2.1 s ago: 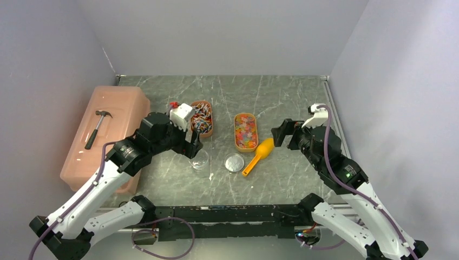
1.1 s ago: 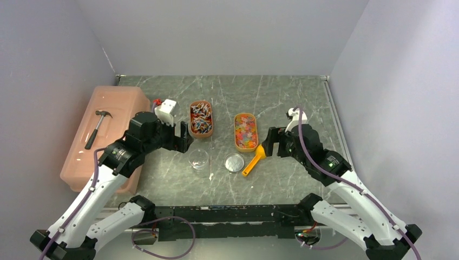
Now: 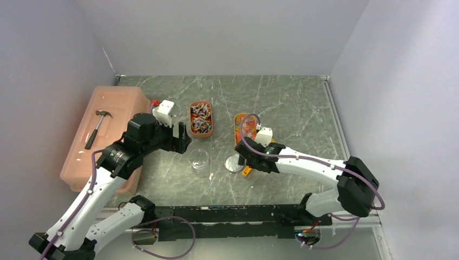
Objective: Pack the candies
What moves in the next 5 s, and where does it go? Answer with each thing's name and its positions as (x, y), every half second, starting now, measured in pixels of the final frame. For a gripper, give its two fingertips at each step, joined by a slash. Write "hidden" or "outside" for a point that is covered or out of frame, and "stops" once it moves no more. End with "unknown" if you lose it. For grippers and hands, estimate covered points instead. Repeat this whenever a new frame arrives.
orange plastic scoop: (260, 154) (260, 154) (260, 154) (261, 153) (269, 145) (260, 141) (238, 150) (228, 165) (220, 169) (217, 172) (216, 171)
robot's left gripper: (171, 133)/(190, 139) (171, 133)/(190, 139) (170, 133)/(190, 139) (170, 133)/(190, 139) (171, 133)/(190, 139) (175, 135)/(194, 142) (187, 136)/(202, 145) (196, 142)/(209, 148) (192, 145)/(200, 162) (193, 149)/(199, 171) (200, 154)/(202, 166)
robot's right gripper: (244, 159)/(263, 162) (245, 158)/(260, 162) (247, 160)/(258, 164) (256, 164)/(261, 166) (265, 158)/(270, 159) (261, 152)/(267, 152) (248, 166)/(251, 163) (242, 179)/(243, 175) (237, 182)/(237, 179) (236, 185)/(235, 182) (235, 185)/(234, 182)

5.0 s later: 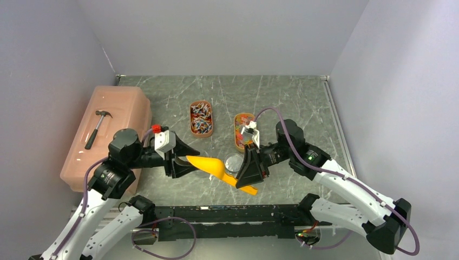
orange plastic scoop: (216, 171) (219, 174) (219, 173) (219, 167) (219, 164) (220, 162) (221, 164) (221, 165) (221, 166) stops
robot's left gripper: (200, 154)/(202, 166) (201, 160)/(201, 160) (201, 161)/(201, 161) (200, 159)/(200, 159) (201, 156)/(201, 156) (204, 156)/(204, 156) (204, 160)/(204, 160) (204, 162)/(204, 162) (197, 160)/(206, 159) (199, 159)/(205, 160) (202, 162)/(206, 163)
robot's right gripper: (235, 185)/(234, 182) (236, 188)/(235, 185) (235, 188)/(234, 184) (236, 182)/(239, 170) (245, 174)/(249, 156) (236, 175)/(241, 155) (227, 181)/(231, 163) (231, 170)/(233, 164) (233, 169)/(235, 163) (233, 173)/(235, 167) (232, 175)/(234, 168)

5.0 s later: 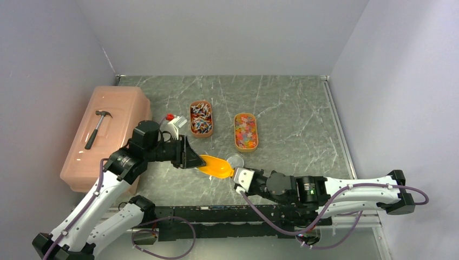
orange plastic scoop: (220, 169) (220, 169) (222, 170) (224, 171) (224, 171) (223, 171) (226, 170) (233, 165) (240, 159) (246, 159) (253, 159)
robot's left gripper: (203, 162)/(206, 163) (204, 164)/(204, 164) (205, 165)/(205, 165) (207, 166)/(207, 166) (207, 166)/(207, 166) (207, 167)/(207, 167) (208, 166)/(209, 166) (195, 158)/(205, 157) (181, 155)/(197, 152) (184, 156)/(198, 153) (193, 158)/(201, 156)
robot's right gripper: (232, 175)/(234, 169) (232, 176)/(234, 170) (233, 178)/(239, 163) (233, 182)/(237, 168) (231, 178)/(233, 169) (231, 177)/(233, 171) (232, 177)/(234, 170) (240, 174)/(243, 168) (249, 168)/(253, 163) (252, 165)/(256, 160) (255, 166)/(260, 162)

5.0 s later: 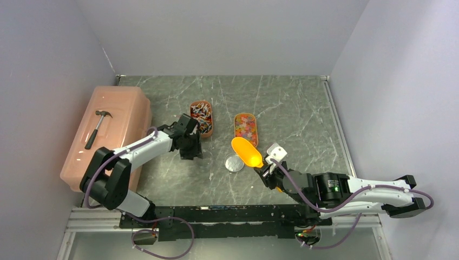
orange plastic scoop: (253, 159) (254, 159) (256, 159) (258, 159) (255, 154) (255, 146) (255, 147) (255, 147) (254, 145) (252, 144) (250, 143)
clear round jar: (200, 160) (212, 160) (223, 161) stops
round silver lid: (235, 163) (236, 163) (242, 162) stops
robot's left gripper: (194, 159)/(202, 157) (204, 162)/(211, 162) (215, 164)/(221, 165) (213, 163)/(222, 165) (207, 145)/(218, 147) (188, 139)/(201, 145) (181, 143)/(198, 152) (181, 146)/(197, 155) stops
robot's right gripper: (255, 166)/(260, 162) (256, 167)/(261, 163) (259, 167)/(263, 163) (262, 167)/(267, 163) (260, 161)/(265, 158) (256, 151)/(261, 148) (256, 151)/(261, 149) (257, 151)/(262, 149) (254, 149)/(259, 148) (253, 148)/(258, 147) (250, 147)/(255, 146)

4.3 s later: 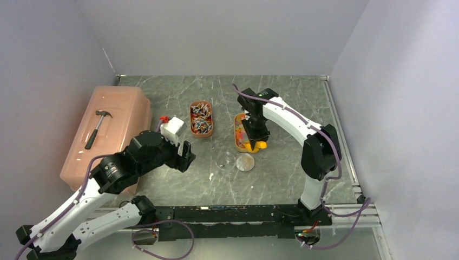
orange plastic scoop: (253, 145) (251, 144) (249, 142) (247, 141) (246, 140) (246, 139) (248, 139) (251, 136) (251, 136) (245, 146) (244, 159)
robot's right gripper: (254, 149)/(259, 148) (252, 146)/(257, 145) (249, 147)/(254, 146) (247, 145)/(252, 144) (248, 146)/(252, 145) (248, 146)/(253, 145) (251, 146)/(255, 145) (253, 145)/(258, 144) (252, 143)/(257, 141) (248, 153)/(253, 150) (250, 171)/(254, 167)

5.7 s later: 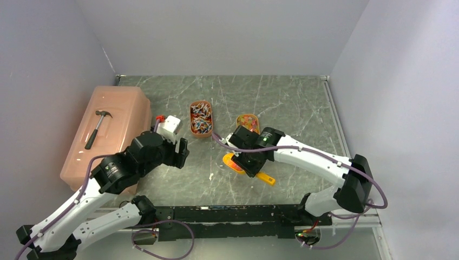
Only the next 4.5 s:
robot's left gripper: (172, 143)/(188, 151) (170, 143)/(187, 151) (170, 143)/(186, 151) (169, 143)/(186, 151) (167, 144)/(184, 152) (167, 144)/(184, 153) (167, 144)/(183, 153) (168, 145)/(185, 153) (177, 145)/(193, 154) (190, 149)/(205, 157)
robot's right gripper: (250, 175)/(253, 170) (248, 173)/(252, 169) (247, 175)/(251, 171) (246, 177)/(250, 174) (244, 179)/(249, 175) (243, 180)/(248, 177) (241, 176)/(246, 174) (241, 173)/(246, 173) (243, 180)/(247, 177) (241, 176)/(244, 172)

